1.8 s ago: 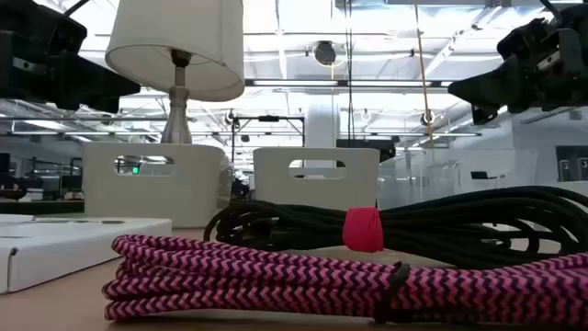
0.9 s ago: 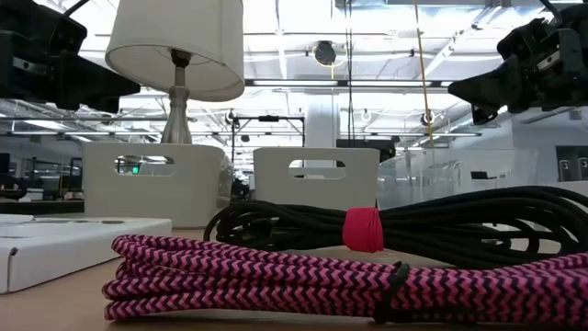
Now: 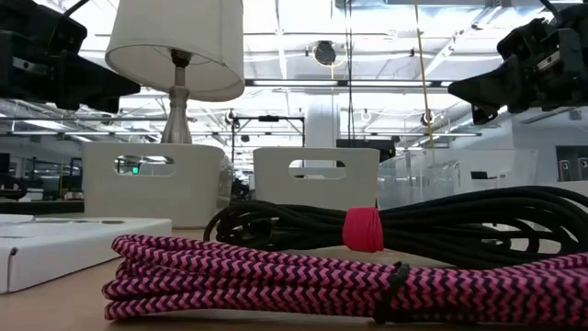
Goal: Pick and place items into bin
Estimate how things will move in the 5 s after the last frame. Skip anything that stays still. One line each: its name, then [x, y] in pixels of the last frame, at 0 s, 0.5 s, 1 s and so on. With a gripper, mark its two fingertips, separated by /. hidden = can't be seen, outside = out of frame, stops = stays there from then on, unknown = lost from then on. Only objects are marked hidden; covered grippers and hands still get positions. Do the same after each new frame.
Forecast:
robot's left gripper: [139, 88]/[135, 87] [139, 88]/[135, 87] [139, 88]/[135, 87] [139, 88]/[135, 87] [139, 88]/[135, 87] [139, 88]/[135, 87] [140, 76]/[136, 73] [140, 71]/[136, 68] [140, 72]/[137, 69] stops
robot's right gripper: [450, 93]/[450, 93] [450, 93]/[450, 93] [450, 93]/[450, 93] [450, 93]/[450, 93] [450, 93]/[450, 93] [450, 93]/[450, 93] [450, 90]/[450, 90] [457, 68]/[457, 68] [490, 31]/[475, 42] [515, 8]/[463, 22] [577, 69]/[496, 69]

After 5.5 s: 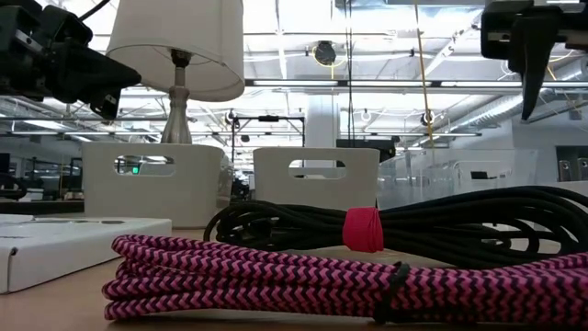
white charger block: hidden hidden hidden hidden hidden [566, 213] [564, 179] [504, 63] [443, 54] [427, 145] [435, 188]
robot's right gripper: outside/[526, 119] outside/[523, 137] outside/[517, 148] outside/[520, 168] outside/[517, 177] outside/[527, 210] [584, 223]/[547, 211] [506, 50]/[477, 48] [424, 51]/[416, 55] [424, 150]/[421, 152] [429, 190]/[425, 191]

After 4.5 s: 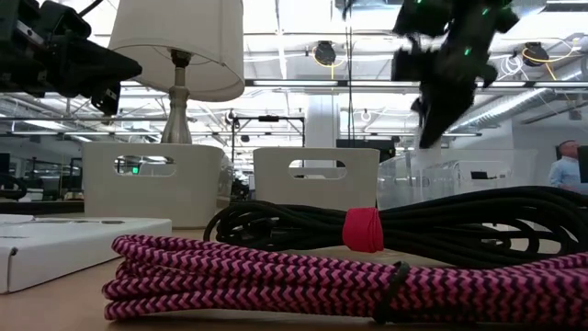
white charger block: [427, 145] [435, 188] [438, 195] [440, 202] stops
robot's right gripper: [424, 150]/[421, 152] [429, 190]/[425, 191] [434, 206]/[429, 205] [437, 211]/[430, 211] [426, 186]/[417, 185] [474, 49]/[440, 72] outside/[543, 1] outside outside outside outside

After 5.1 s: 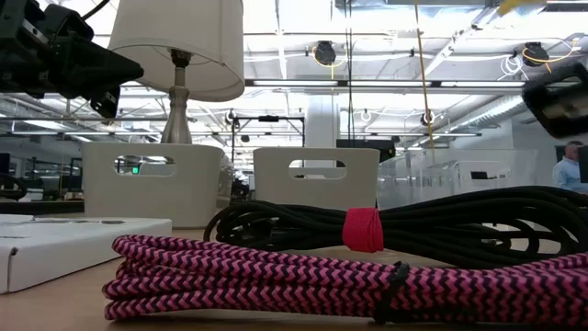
dark charger block: hidden [463, 63] [476, 140] [478, 171] [479, 190] hidden hidden hidden hidden hidden hidden
robot's left gripper: [142, 70]/[139, 66] [142, 70]/[139, 66] [142, 70]/[139, 66] [142, 70]/[139, 66] [142, 70]/[139, 66] [142, 70]/[139, 66] [142, 70]/[139, 66] [142, 70]/[139, 66] [143, 85]/[140, 82] [142, 84]/[139, 80] [151, 101]/[151, 100]
robot's right gripper: outside [469, 60]/[454, 64] [474, 143]/[465, 143] [476, 181]/[468, 183] [479, 195]/[471, 197] [471, 192]/[461, 195] [472, 190]/[459, 194] [446, 113]/[434, 125] [436, 63]/[435, 63] [455, 79]/[455, 79] [447, 81]/[447, 81]

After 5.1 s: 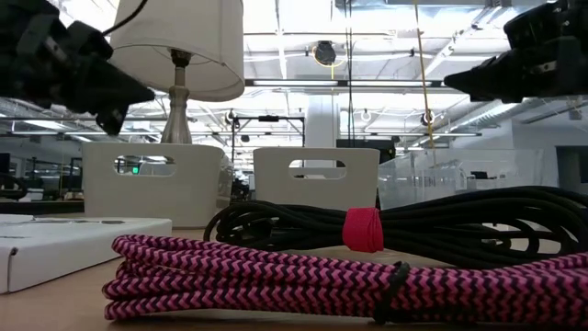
black cable bundle with red strap: [401, 228] [401, 228] [401, 228] [401, 228] [401, 228] [401, 228] [395, 226] [413, 9] hidden [308, 55] [303, 80]
robot's left gripper: [154, 93]/[154, 93] [187, 42]/[186, 42] [258, 3]/[258, 3] [340, 83]/[331, 71] [333, 159]/[320, 152] [323, 210]/[306, 214] [327, 209]/[322, 211] outside outside [287, 56]/[289, 54] [309, 89]/[311, 87]
robot's right gripper: [446, 81]/[446, 81] [448, 62]/[448, 62] [448, 70]/[448, 70] [448, 64]/[448, 65] [448, 65]/[448, 65] [448, 66]/[448, 66] [448, 66]/[448, 66] [448, 69]/[448, 69] [447, 70]/[447, 70] stops

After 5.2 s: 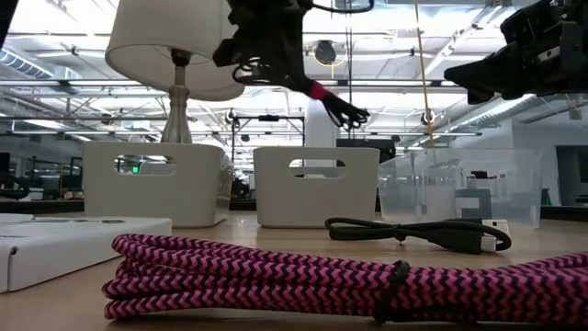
black cable bundle with red strap: [301, 92] [287, 128] [300, 158] [307, 161] [311, 165] [311, 175] hidden hidden hidden hidden hidden
robot's left gripper: [296, 83]/[299, 81] [280, 116]/[282, 114] [298, 145]/[301, 143] [300, 144]/[304, 143] [306, 155]/[310, 153] [310, 161]/[318, 158] [323, 109]/[337, 93] [331, 31]/outside [315, 27]/[311, 17] [318, 86]/[318, 85] [304, 94]/[274, 62]

